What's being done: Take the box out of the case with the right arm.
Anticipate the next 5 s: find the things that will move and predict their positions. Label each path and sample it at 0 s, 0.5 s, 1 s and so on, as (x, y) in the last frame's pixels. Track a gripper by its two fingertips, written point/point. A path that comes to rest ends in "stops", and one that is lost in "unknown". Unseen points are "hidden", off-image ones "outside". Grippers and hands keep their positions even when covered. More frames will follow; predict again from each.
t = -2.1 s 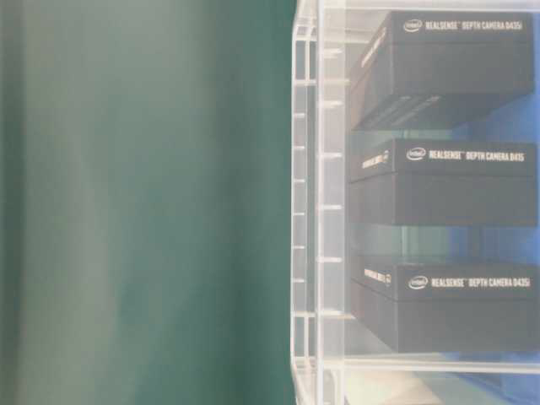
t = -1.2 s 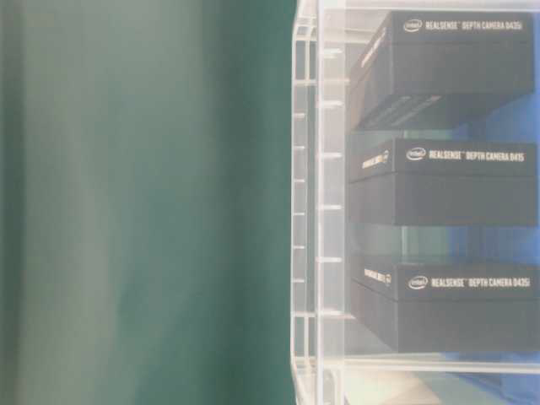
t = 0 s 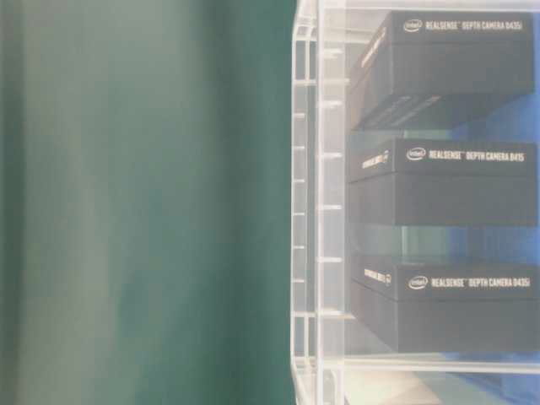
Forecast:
robot's right gripper: outside outside outside outside outside outside outside outside (237, 82)/outside (241, 226)/(253, 130) (241, 237)/(254, 141)

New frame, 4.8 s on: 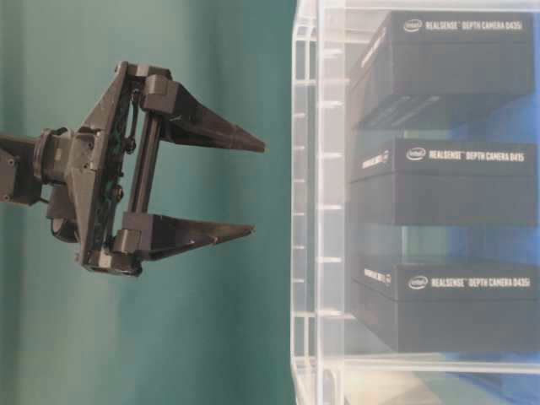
black RealSense D415 box: (442, 184) (442, 184) (442, 184) (442, 184) (442, 184) (442, 184) (442, 184) (442, 184) (442, 179) (441, 177) (378, 185)
robot's right gripper: (241, 237)/(253, 141) (242, 237)/(254, 141) (242, 237)/(254, 141) (241, 237)/(253, 140) (242, 237)/(254, 141) (296, 235)/(304, 139) (368, 237)/(372, 141) (406, 237)/(410, 140) (408, 224)/(412, 150) (407, 222)/(412, 150) (346, 228)/(348, 157)

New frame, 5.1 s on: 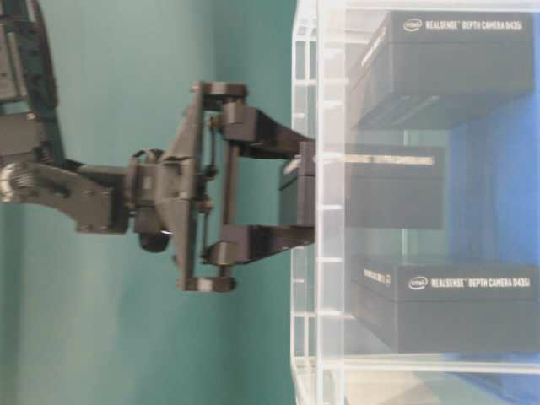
black RealSense D415 box: (362, 186) (267, 179) (215, 173) (216, 172) (218, 171) (219, 171) (219, 170) (220, 170) (216, 174) (190, 155) (150, 113)
robot's right gripper: (327, 230)/(329, 159) (232, 220)/(231, 148) (188, 216)/(188, 144) (188, 215)/(188, 144) (188, 215)/(188, 144) (188, 215)/(188, 144) (188, 215)/(188, 144) (188, 215)/(188, 144) (186, 216)/(186, 144) (159, 212)/(158, 124) (122, 198)/(125, 76)

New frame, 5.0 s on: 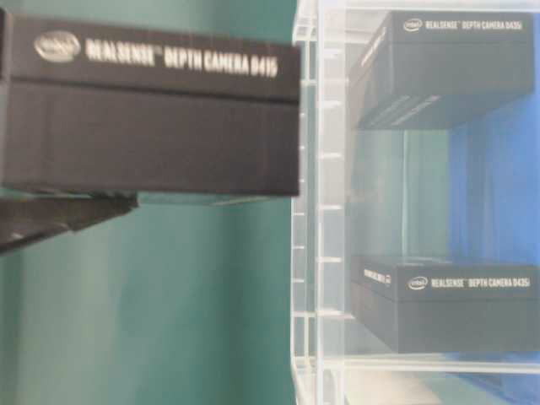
black RealSense D415 box: (150, 113) (135, 88) (210, 80) (306, 88) (415, 104) (521, 120) stops
robot's right gripper: (123, 198)/(125, 77) (105, 180)/(109, 39) (117, 174)/(119, 34) (361, 195)/(362, 48) outside outside (480, 187)/outside (284, 193)/(284, 10) (260, 58)/outside outside outside

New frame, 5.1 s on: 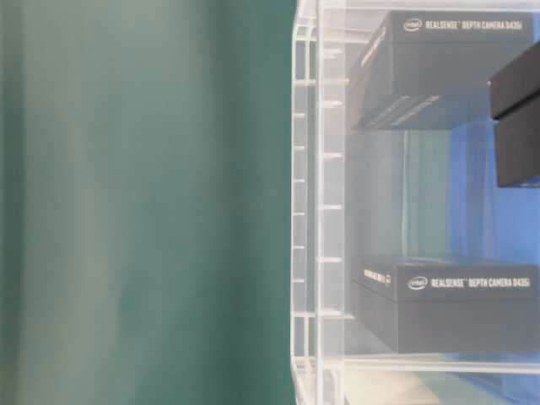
robot's right gripper: outside outside outside outside (237, 68)/outside (235, 244)/(251, 148) (255, 347)/(275, 247) (261, 348)/(280, 247) stops

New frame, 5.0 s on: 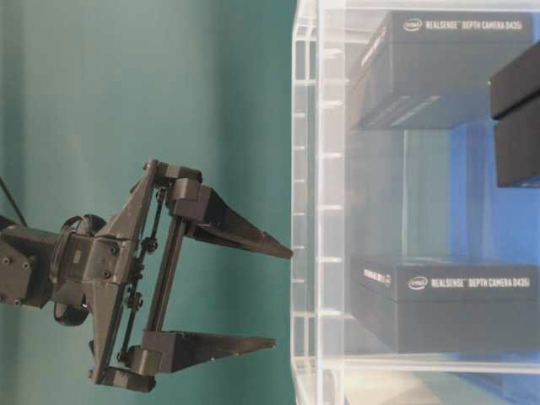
black RealSense D435i box: (445, 302) (445, 302) (445, 302) (445, 302) (445, 302) (437, 300) (425, 297) (413, 293) (363, 292) (288, 291) (214, 291)
robot's right gripper: (262, 349)/(281, 244) (262, 349)/(281, 244) (279, 351)/(296, 245) (325, 337)/(336, 236) (388, 340)/(398, 242) (415, 344)/(425, 246) (422, 330)/(430, 258) (409, 327)/(417, 256) (316, 326)/(321, 255) (213, 318)/(221, 248) (207, 320)/(216, 249)

